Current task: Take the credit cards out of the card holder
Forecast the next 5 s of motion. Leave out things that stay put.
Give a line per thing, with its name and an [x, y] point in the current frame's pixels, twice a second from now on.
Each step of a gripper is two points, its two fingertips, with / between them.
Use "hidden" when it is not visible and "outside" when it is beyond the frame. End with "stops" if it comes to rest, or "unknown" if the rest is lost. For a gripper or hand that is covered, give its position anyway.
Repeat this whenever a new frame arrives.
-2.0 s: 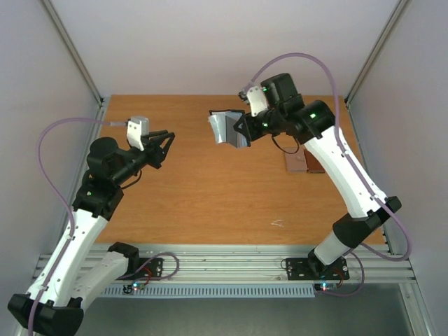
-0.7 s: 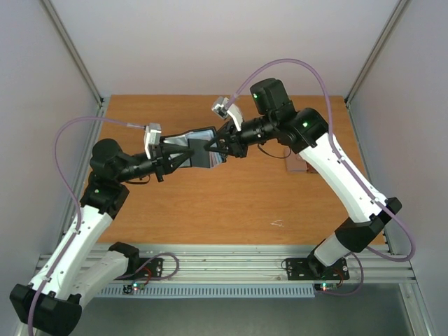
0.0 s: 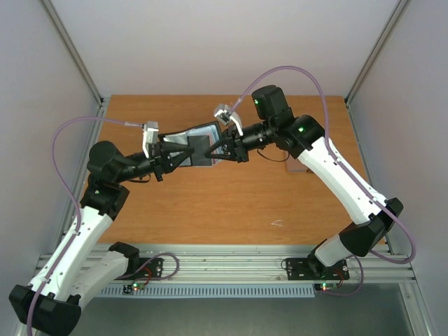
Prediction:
black card holder with clear sleeves: [192, 145] [196, 141] [197, 141] [196, 142] [196, 143] [215, 132] [235, 120] [241, 115] [243, 112] [238, 121] [217, 148]
black credit card: [200, 150] [204, 147] [204, 147] [204, 147] [204, 148] [198, 148] [194, 147] hidden [183, 163] stops
red VIP credit card: hidden hidden hidden hidden hidden hidden [243, 121] [248, 117] [250, 114] [245, 122] [225, 148]
robot's left gripper: [191, 148]/[192, 148] [192, 147]/[192, 149] [193, 147]/[193, 149] [194, 149]/[194, 149] [193, 148]/[193, 148] [191, 148]/[191, 148] [181, 155]/[181, 155] [172, 164]/[172, 164] [179, 165]/[179, 165] [182, 159]/[187, 178] [185, 162]/[198, 186]
robot's right gripper: [206, 153]/[206, 153] [209, 151]/[209, 150] [209, 152]/[209, 150] [210, 153]/[210, 147] [216, 148]/[216, 147] [224, 146]/[224, 145] [254, 123]/[254, 122] [254, 122]/[255, 122] [259, 116]/[259, 116] [259, 119]/[259, 119] [231, 146]/[231, 145]

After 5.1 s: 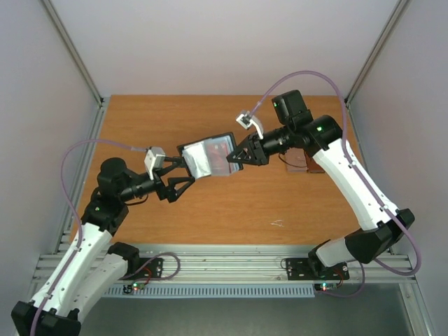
black card holder with clear sleeves: [211, 156] [203, 157] [196, 157] [193, 156] [191, 157] [189, 159] [190, 158] [207, 154] [224, 151] [194, 161] [190, 162]
red VIP credit card: [219, 156] [211, 156] [203, 156] [202, 154] [200, 155] [199, 159] [201, 159] hidden hidden [199, 163] [197, 163]
robot's left gripper: [181, 161]/[194, 179] [183, 161]/[191, 175] [186, 161]/[186, 161] [186, 159]/[186, 160] [181, 149]/[187, 159] [183, 153]/[184, 153] [184, 154]/[184, 154] [165, 141]/[177, 147] [170, 145]/[183, 153] [174, 151]/[189, 161] [173, 148]/[186, 157]
robot's right gripper: [229, 158]/[229, 157] [221, 168]/[221, 168] [212, 161]/[212, 159] [207, 150]/[208, 143] [202, 153]/[202, 151] [203, 157]/[202, 151] [206, 150]/[205, 149] [240, 133]/[241, 132] [231, 146]/[232, 145] [203, 154]/[203, 153] [206, 149]/[207, 148]

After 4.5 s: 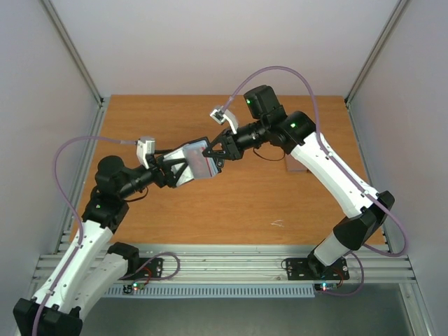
black card holder with clear sleeves: [192, 162] [190, 162] [188, 162] [188, 161] [188, 162] [193, 160] [216, 150] [230, 142] [201, 152] [185, 156] [183, 154]
red VIP credit card: [199, 163] [197, 163] [195, 163] [196, 161] [197, 162] [203, 161] [223, 152] [235, 144] [208, 155] [194, 159] [192, 157]
robot's left gripper: [174, 151]/[189, 161] [173, 147]/[186, 157] [179, 149]/[190, 159] [185, 155]/[186, 156] [187, 157]/[187, 158] [186, 157]/[187, 158] [150, 151]/[158, 150] [168, 151]/[174, 153] [181, 156]/[184, 159] [181, 155]/[185, 158] [174, 150]/[179, 154]
robot's right gripper: [203, 154]/[203, 153] [207, 148]/[207, 147] [198, 154]/[198, 153] [200, 152]/[200, 151] [202, 159]/[202, 152] [199, 156]/[199, 156] [227, 145]/[228, 144] [236, 144]/[237, 143] [198, 157]/[199, 156] [196, 153]/[196, 152] [196, 150]/[196, 149]

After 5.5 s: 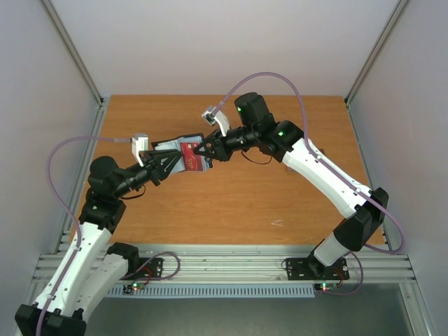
black card holder with clear sleeves: [182, 153] [181, 150] [182, 147] [185, 151] [184, 152] [185, 153] [195, 149] [209, 133] [216, 124] [222, 114] [223, 112]
red VIP credit card: [192, 156] [191, 153] [192, 151] [194, 155] [192, 156] [190, 156] [189, 154] [183, 145] [165, 155] [147, 164] [150, 165]
robot's left gripper: [176, 151]/[179, 153] [182, 150]/[184, 152] [182, 149]/[182, 149] [182, 154]/[182, 154] [179, 152]/[179, 152] [179, 155]/[179, 155] [181, 154]/[181, 154] [173, 144]/[173, 144] [150, 154]/[150, 154] [140, 165]/[140, 165] [145, 169]/[145, 169]
robot's right gripper: [195, 151]/[195, 150] [193, 146]/[193, 145] [194, 143]/[194, 142] [195, 150]/[194, 146] [201, 153]/[200, 149] [204, 153]/[203, 152] [211, 151]/[210, 151] [228, 132]/[228, 132] [235, 124]/[235, 124] [232, 115]/[233, 115] [231, 113]/[232, 113]

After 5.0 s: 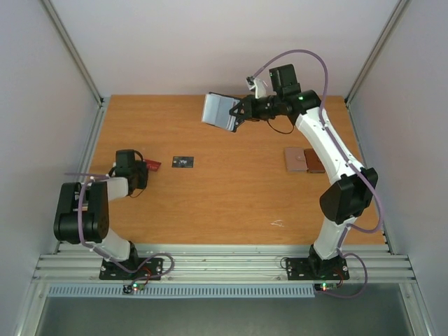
black card holder with clear sleeves: [223, 112] [227, 112] [228, 111] [230, 110] [228, 110] [207, 137] [201, 160] [202, 153] [187, 149] [186, 143] [186, 142]
robot's left gripper: [145, 169]/[145, 169] [149, 169]/[149, 169] [152, 168]/[152, 168] [153, 169]/[152, 164] [151, 181]/[151, 173] [168, 141]/[174, 137] [176, 146]/[180, 154] [172, 144]/[179, 148] [178, 147]/[180, 149] [182, 147]/[182, 147] [181, 144]/[181, 144]
robot's right gripper: [231, 113]/[232, 112] [235, 113]/[236, 112] [238, 109]/[238, 109] [239, 110]/[240, 110] [238, 111]/[238, 111] [222, 136]/[222, 135] [215, 156]/[215, 155] [213, 152]/[213, 152] [204, 148]/[204, 147] [201, 143]/[202, 137] [213, 142]/[214, 131]

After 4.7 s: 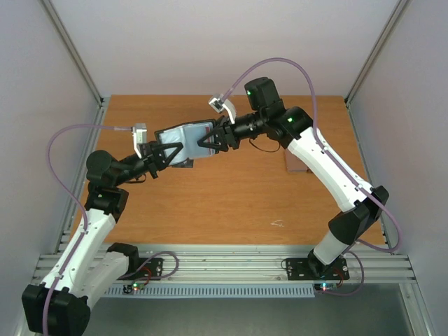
black card holder with clear sleeves: [186, 141] [187, 143] [186, 143] [184, 142] [180, 145] [179, 147] [179, 148] [177, 149] [193, 140] [196, 142] [191, 151]
robot's left gripper: [181, 144]/[181, 144] [181, 144]/[182, 145] [182, 145]/[182, 145] [181, 143]/[181, 144] [172, 134]/[185, 146] [165, 132]/[183, 144] [163, 131]/[181, 140] [160, 134]/[180, 141] [145, 136]/[169, 140] [160, 134]/[175, 143] [174, 145]/[179, 152]
robot's right gripper: [200, 144]/[201, 134] [214, 138]/[214, 132] [209, 135]/[209, 133] [201, 134]/[202, 132] [194, 141]/[194, 140] [186, 140]/[186, 140] [192, 143]/[193, 142] [186, 144]/[186, 144] [204, 132]/[204, 131] [212, 133]/[212, 133] [205, 146]/[205, 146]

